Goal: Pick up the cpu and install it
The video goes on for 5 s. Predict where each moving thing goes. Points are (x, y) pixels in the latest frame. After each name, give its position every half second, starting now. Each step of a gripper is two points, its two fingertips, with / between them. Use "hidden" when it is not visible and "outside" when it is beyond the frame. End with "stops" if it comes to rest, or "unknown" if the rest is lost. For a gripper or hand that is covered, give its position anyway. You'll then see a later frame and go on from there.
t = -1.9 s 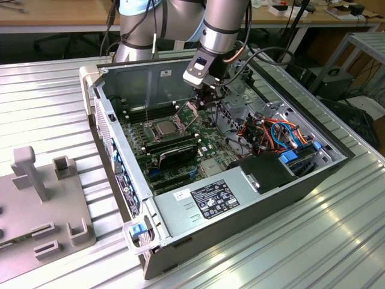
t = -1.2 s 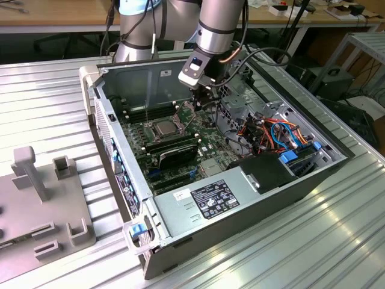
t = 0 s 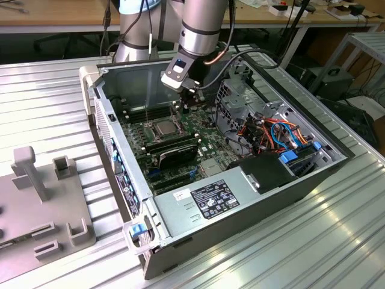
metal CPU socket retention frame: (176, 115) (169, 124) (165, 127) stops
gripper: (186, 111)/(186, 111) (181, 112)/(181, 112) (178, 113)/(178, 113) (176, 114)/(176, 114) (175, 114)/(175, 114) (173, 116)/(173, 115) stops

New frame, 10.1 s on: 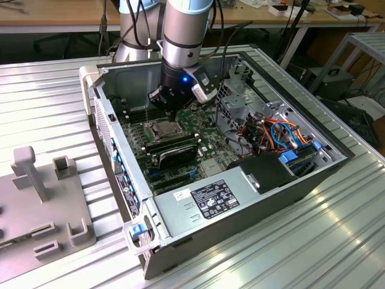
gripper: (172, 119)/(171, 119) (171, 119)/(171, 119) (172, 119)/(171, 120) (171, 120)/(171, 120) (169, 121)/(168, 121) (165, 123)/(165, 123) (163, 124)/(163, 124) (160, 125)/(159, 125) stops

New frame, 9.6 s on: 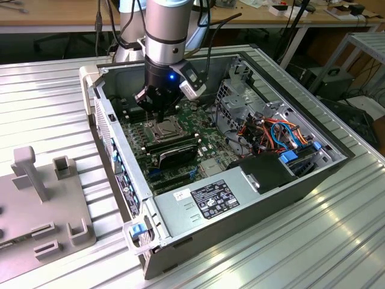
gripper: (159, 120)/(159, 120) (159, 120)/(159, 120) (161, 119)/(160, 120) (163, 119)/(163, 119) (166, 118)/(166, 118) stops

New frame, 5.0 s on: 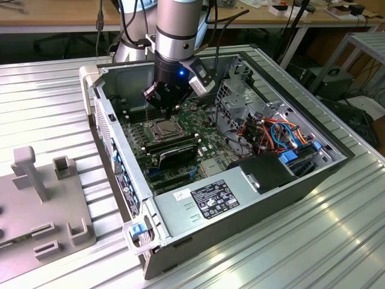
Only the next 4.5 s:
gripper: (167, 116)/(167, 116) (167, 116)/(167, 116) (167, 116)/(167, 116) (167, 114)/(167, 115) (167, 114)/(167, 114) (162, 115)/(162, 115) (156, 115)/(155, 115) (149, 116)/(149, 116) (144, 116)/(144, 116) (143, 114)/(143, 114)

